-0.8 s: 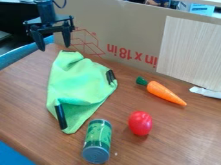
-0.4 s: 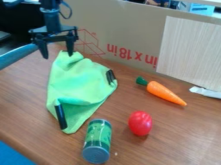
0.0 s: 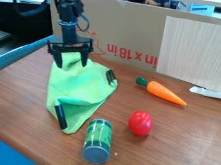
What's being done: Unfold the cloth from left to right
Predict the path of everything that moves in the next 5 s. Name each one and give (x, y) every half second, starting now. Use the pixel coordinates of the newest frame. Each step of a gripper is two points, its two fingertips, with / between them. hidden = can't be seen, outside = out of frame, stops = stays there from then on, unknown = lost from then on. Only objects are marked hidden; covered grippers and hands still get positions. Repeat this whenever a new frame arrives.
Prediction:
green cloth: (78, 89) (78, 89) (78, 89) (78, 89) (78, 89) (79, 89) (80, 88) (78, 89) (78, 90) (69, 88) (61, 89)
black robot gripper: (60, 68)/(84, 66) (76, 76)/(100, 75) (88, 82)/(111, 82) (93, 85)/(115, 83) (97, 84)/(119, 82) (104, 83)/(117, 82) (109, 82)/(114, 82) (100, 79)/(106, 78) (78, 70)/(83, 69) (46, 55)/(52, 53) (24, 58)/(29, 56)

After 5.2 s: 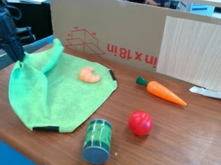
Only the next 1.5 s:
green cloth: (59, 89) (55, 89) (52, 89) (48, 90)
toy shrimp: (89, 75) (87, 75) (85, 75) (84, 75)
black robot gripper: (17, 62)/(22, 60) (11, 62)/(16, 59) (6, 62)/(11, 58) (1, 61)/(5, 57)

